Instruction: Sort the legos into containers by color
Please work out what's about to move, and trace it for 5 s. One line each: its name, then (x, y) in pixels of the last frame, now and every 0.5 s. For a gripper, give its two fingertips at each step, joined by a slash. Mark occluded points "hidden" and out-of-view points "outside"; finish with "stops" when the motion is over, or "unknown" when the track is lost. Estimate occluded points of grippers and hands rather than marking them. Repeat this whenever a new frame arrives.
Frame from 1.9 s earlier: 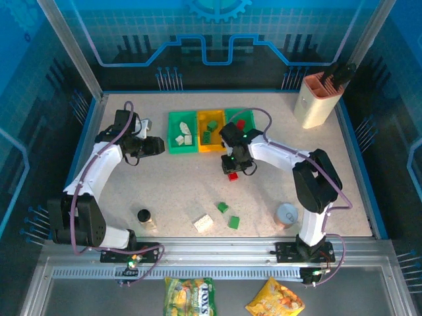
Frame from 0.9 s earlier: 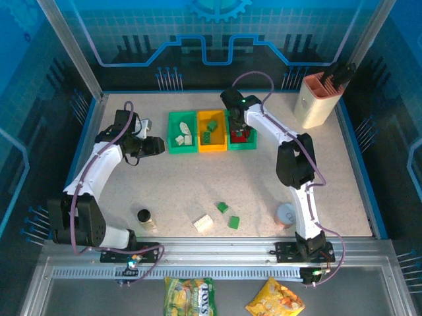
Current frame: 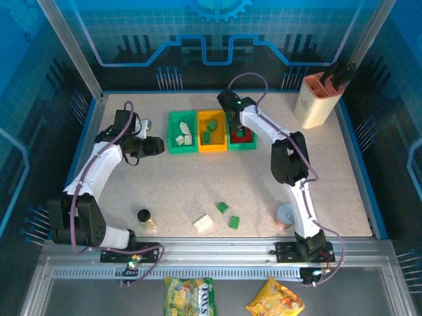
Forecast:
white rectangular lego brick: (203, 223) (203, 223) (203, 223) (203, 223) (203, 223) (203, 223) (203, 223) (203, 223) (203, 223) (203, 223) (202, 210)
robot's right gripper: (241, 126)/(249, 123) (238, 131)/(246, 129) (227, 151)/(232, 146) (219, 168)/(219, 157) (213, 187)/(210, 176) (210, 210)/(204, 199) (210, 227)/(204, 217) (209, 228)/(203, 217) (209, 228)/(204, 218) (208, 226)/(205, 220) (209, 213)/(207, 208)

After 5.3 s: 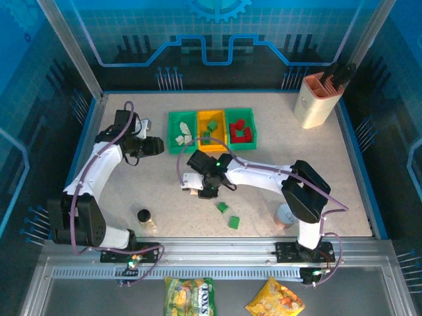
white rectangular lego brick: (199, 190) (194, 153) (191, 139) (187, 125) (185, 123) (183, 123) (181, 124) (181, 128) (180, 131) stops
robot's right gripper: (203, 194)/(204, 189) (194, 162)/(198, 159) (193, 139)/(197, 139) (183, 131)/(187, 131) (180, 127)/(184, 128) (178, 126)/(182, 127) (175, 126)/(181, 128) (174, 128)/(181, 130) (177, 127)/(184, 128) (192, 140)/(199, 138) (207, 178)/(214, 172)

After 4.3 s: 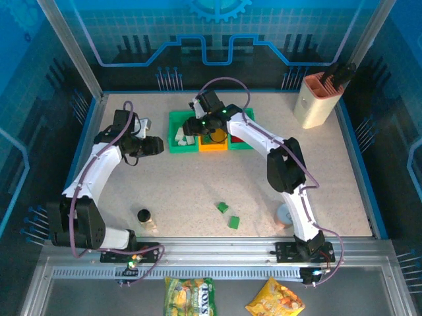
robot's right gripper: (185, 132)/(192, 132) (200, 161)/(208, 157) (217, 192)/(224, 184) (228, 210)/(226, 199) (227, 213)/(222, 202) (226, 213)/(220, 203) (226, 214)/(221, 206) (226, 214)/(221, 207) (217, 209)/(215, 202) (203, 186)/(205, 180) (207, 154)/(213, 152)

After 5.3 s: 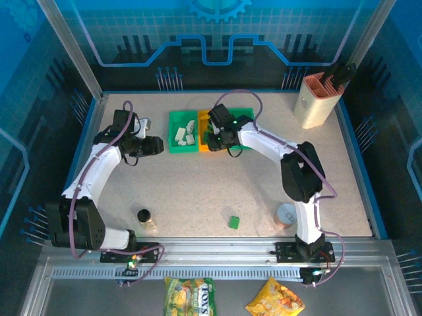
robot's right gripper: (212, 146)/(219, 145) (211, 136)/(218, 135) (212, 136)/(220, 135) (213, 135)/(222, 134) (216, 133)/(225, 131) (220, 156)/(234, 152) (220, 177)/(236, 175) (226, 196)/(244, 198) (226, 210)/(242, 213) (226, 218)/(242, 221) (228, 221)/(239, 224)

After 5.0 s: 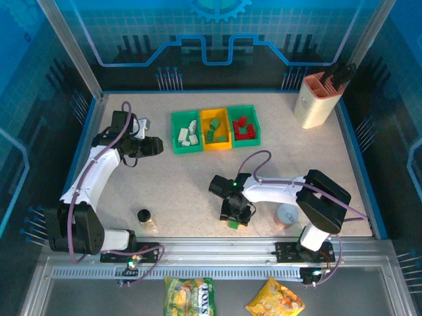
square green lego brick: (233, 223) (233, 223) (231, 215) hidden hidden hidden hidden (219, 134) stops
robot's left gripper: (150, 150)/(161, 148) (150, 150)/(161, 148) (150, 150)/(161, 148) (150, 150)/(161, 148) (150, 151)/(161, 149) (150, 151)/(161, 149) (151, 152)/(161, 150) (150, 152)/(162, 150) (148, 147)/(161, 144) (143, 153)/(164, 146) (135, 153)/(157, 148)
robot's right gripper: (228, 221)/(239, 224) (230, 222)/(239, 224) (229, 213)/(236, 214) (221, 187)/(227, 186) (218, 151)/(224, 151) (215, 130)/(220, 129) (214, 130)/(222, 129) (214, 127)/(226, 125) (224, 124)/(247, 121) (262, 139)/(286, 137) (284, 150)/(307, 152)

